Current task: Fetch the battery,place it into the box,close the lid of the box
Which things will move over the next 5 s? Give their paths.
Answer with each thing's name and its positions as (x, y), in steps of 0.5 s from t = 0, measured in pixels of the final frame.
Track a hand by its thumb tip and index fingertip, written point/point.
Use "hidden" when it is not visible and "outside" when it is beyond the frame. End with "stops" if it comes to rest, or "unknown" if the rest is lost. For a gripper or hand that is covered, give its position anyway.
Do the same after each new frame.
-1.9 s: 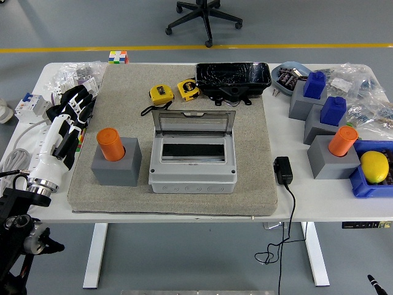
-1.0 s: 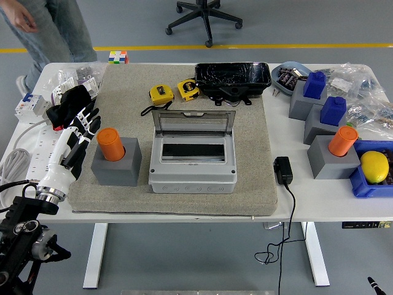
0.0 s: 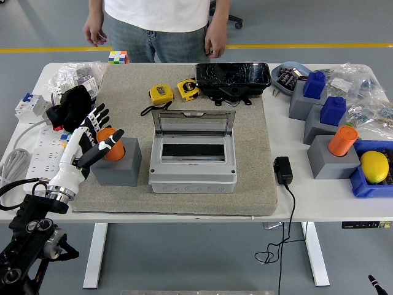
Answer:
orange cylindrical battery: (111, 145) (111, 145) (112, 145) (112, 145) (112, 145) (112, 146) (111, 148) (110, 148) (109, 147) (105, 143) (105, 134)
left robot hand: (122, 131)/(104, 104) (133, 137)/(109, 104) (141, 143)/(124, 112) (141, 144)/(126, 117) (142, 144)/(128, 122) (141, 143)/(127, 130) (141, 142)/(125, 134) (141, 141)/(123, 136) (138, 137)/(122, 134) (133, 126)/(118, 127) (137, 118)/(119, 117)
human hand on the left: (95, 41)/(96, 47) (148, 33)/(146, 38) (153, 35)/(152, 40) (153, 39)/(152, 44) stops
human hand on the right: (207, 53)/(211, 58) (242, 59)/(246, 63) (249, 58)/(253, 63) (253, 58)/(257, 62) (252, 58)/(256, 62) (251, 58)/(254, 63) (252, 53)/(255, 59) outside outside outside outside

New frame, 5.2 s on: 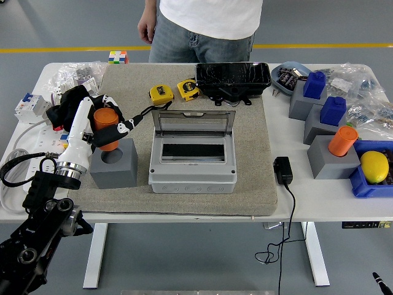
orange cylindrical battery: (107, 129) (130, 111) (172, 132) (198, 149) (203, 154) (203, 150) stops
left robot hand: (142, 116)/(122, 113) (171, 117)/(152, 102) (210, 150)/(195, 129) (235, 168)/(221, 146) (239, 172)/(225, 151) (239, 168)/(225, 148) (240, 164)/(224, 145) (242, 164)/(225, 144) (244, 164)/(225, 144) stops
human hand on the left: (151, 40)/(150, 44) (150, 40)/(148, 45) (149, 35)/(148, 39) (152, 26)/(151, 31) (155, 24)/(154, 29) (156, 26)/(154, 31) stops
human hand on the right: outside outside (192, 53)/(194, 66) (187, 105)/(185, 116) (186, 110)/(184, 125) stops

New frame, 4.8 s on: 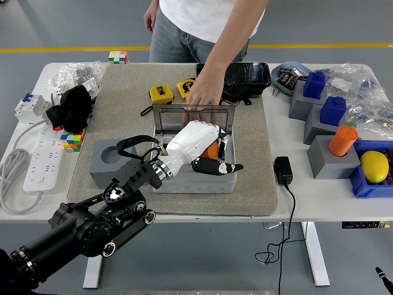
smoky transparent box lid: (193, 120) (193, 119) (193, 120) (193, 120) (193, 120) (193, 120) (193, 120) (194, 120) (194, 124) (194, 138) (193, 147)
left robot hand: (243, 167)/(223, 146) (242, 167)/(225, 143) (246, 167)/(236, 136) (247, 174)/(234, 152) (246, 130)/(255, 122) (226, 83)/(225, 60) (204, 92)/(185, 52) (193, 126)/(175, 101) (199, 134)/(182, 110) (199, 158)/(185, 134) (200, 174)/(186, 150)
right robot hand: (384, 294)/(377, 267) (383, 294)/(376, 267) (383, 294)/(376, 267) (383, 294)/(376, 268) (383, 294)/(376, 268) (383, 294)/(376, 268) (383, 294)/(377, 267) (385, 294)/(378, 267) (386, 294)/(380, 267) (390, 294)/(383, 265) (392, 294)/(386, 264)
human hand on the left: (154, 28)/(152, 33) (154, 28)/(152, 33) (154, 28)/(152, 33) (153, 29)/(152, 34) (153, 29)/(152, 34) (153, 29)/(152, 34) (153, 29)/(152, 34) (153, 29)/(152, 34) (153, 29)/(151, 34) (150, 28)/(149, 33) (141, 21)/(139, 25)

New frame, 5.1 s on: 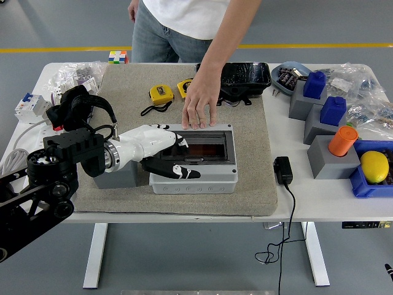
left robot hand: (200, 175)/(187, 151) (204, 109)/(197, 85) (112, 32)/(134, 10) (1, 40)/(16, 1) (1, 89)/(9, 46) (34, 62)/(25, 54) (28, 60)/(24, 54) (30, 59)/(26, 54) (33, 59)/(30, 53) (36, 59)/(33, 53) (37, 58)/(34, 52)
right robot hand: (392, 294)/(386, 264) (389, 294)/(383, 264) (386, 294)/(379, 266) (384, 294)/(378, 267) (382, 294)/(375, 266) (381, 294)/(374, 266) (381, 294)/(375, 267) (385, 294)/(378, 268) (386, 294)/(379, 269) (386, 294)/(379, 267) (384, 294)/(378, 265)
human hand on the right: (186, 113)/(185, 128) (146, 73)/(179, 71) outside outside outside outside outside outside outside outside outside

